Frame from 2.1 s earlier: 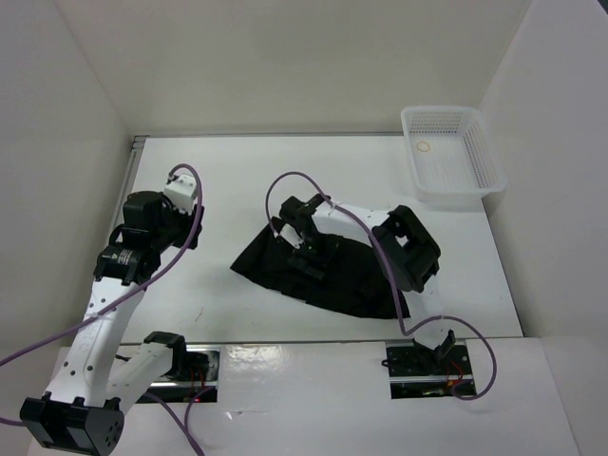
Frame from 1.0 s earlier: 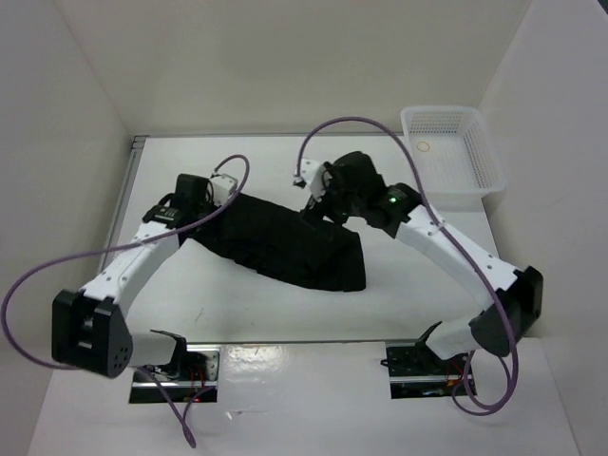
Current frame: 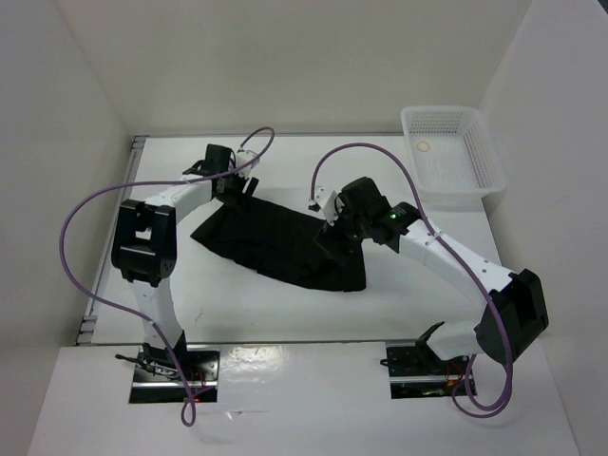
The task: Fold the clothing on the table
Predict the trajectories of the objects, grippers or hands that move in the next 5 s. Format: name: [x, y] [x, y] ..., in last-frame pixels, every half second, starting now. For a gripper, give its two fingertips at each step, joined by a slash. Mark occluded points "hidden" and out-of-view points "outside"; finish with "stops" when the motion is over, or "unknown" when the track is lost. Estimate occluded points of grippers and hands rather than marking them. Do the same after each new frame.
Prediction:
black pleated skirt: [283, 245] [283, 245] [283, 245] [281, 246] [277, 249] [275, 250] [275, 250] [275, 250] [275, 250] [271, 249] [265, 247]
robot's left gripper: [229, 195]/[248, 206] [232, 180]/[244, 192] [233, 201]/[242, 213] [227, 207]/[236, 217] [216, 212]/[227, 222] [213, 198]/[225, 210] [211, 206]/[223, 219] [214, 209]/[225, 220] [222, 212]/[229, 220] [223, 225]/[223, 225] [206, 226]/[206, 226]
robot's right gripper: [327, 255]/[343, 227] [329, 254]/[344, 226] [330, 251]/[346, 224] [330, 254]/[345, 226] [331, 252]/[347, 225] [332, 253]/[348, 225] [332, 254]/[347, 225] [332, 254]/[347, 225] [332, 254]/[347, 225] [329, 253]/[344, 225] [293, 245]/[306, 220]

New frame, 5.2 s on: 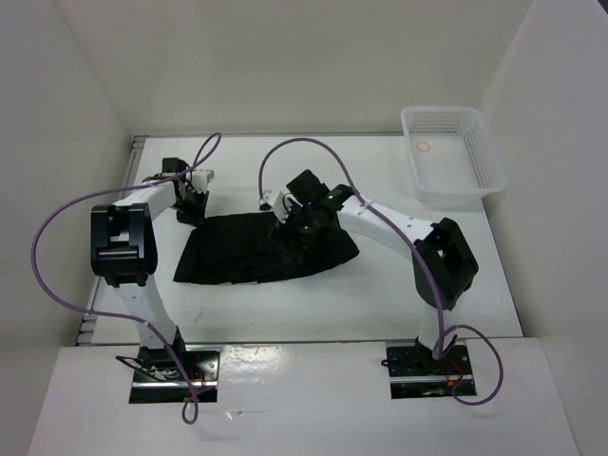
black pleated skirt: [263, 247] [263, 247] [265, 247] [265, 247] [264, 247] [262, 247] [260, 249] [269, 243] [285, 230] [281, 228] [275, 233]
robot's left gripper: [204, 227]/[204, 227] [203, 227]/[203, 227] [205, 228]/[205, 228] [205, 228]/[205, 228] [204, 228]/[204, 228] [205, 229]/[205, 229] [206, 229]/[206, 229] [214, 232]/[214, 232] [235, 228]/[235, 228] stops
robot's right gripper: [286, 259]/[297, 234] [332, 241]/[348, 224] [328, 251]/[343, 237] [346, 234]/[364, 227] [335, 239]/[351, 233] [323, 242]/[336, 238] [316, 250]/[323, 247] [328, 241]/[328, 241] [342, 202]/[342, 202] [299, 197]/[299, 197] [282, 221]/[282, 221]

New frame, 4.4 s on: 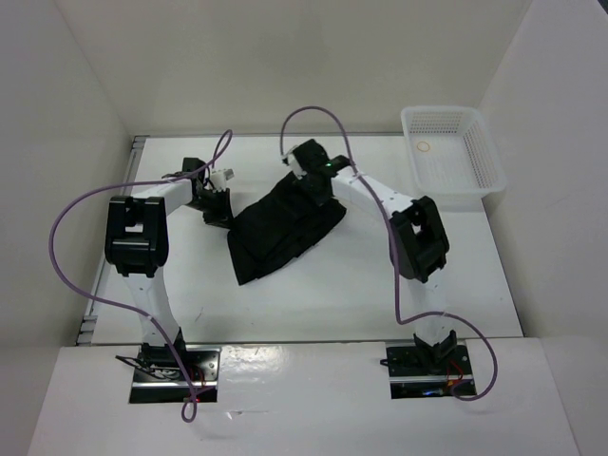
black pleated skirt: [282, 227] [276, 232] [270, 238] [264, 243] [258, 241] [253, 239] [258, 248] [267, 261] [275, 275] [280, 282] [280, 282]
robot's left gripper: [237, 228]/[237, 228] [237, 228]/[237, 228] [237, 227]/[237, 227] [238, 228]/[238, 228] [221, 222]/[224, 222] [193, 209]/[212, 208] [237, 194]/[252, 199] [235, 229]/[248, 231] [249, 247]/[264, 256] [274, 239]/[289, 258] [170, 199]/[207, 212]
robot's right gripper: [322, 196]/[322, 196] [282, 213]/[282, 213] [268, 243]/[269, 242] [235, 253]/[248, 230] [239, 258]/[249, 232] [322, 236]/[339, 210] [356, 232]/[379, 213] [356, 230]/[379, 210] [357, 231]/[380, 210] [358, 229]/[382, 208] [384, 210]/[416, 199]

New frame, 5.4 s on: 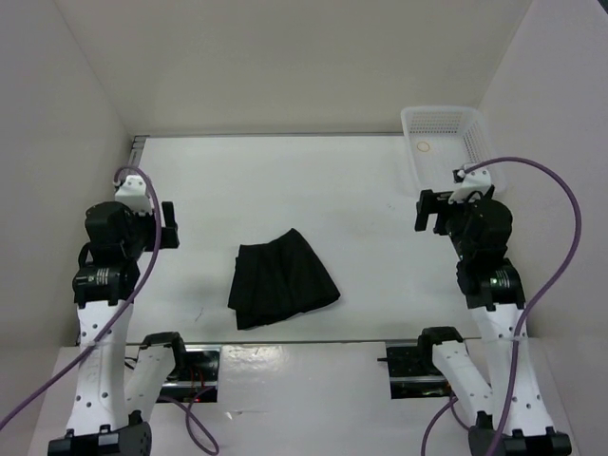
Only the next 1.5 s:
robot's right gripper: [418, 201]/[457, 198] [440, 204]/[481, 206] stops

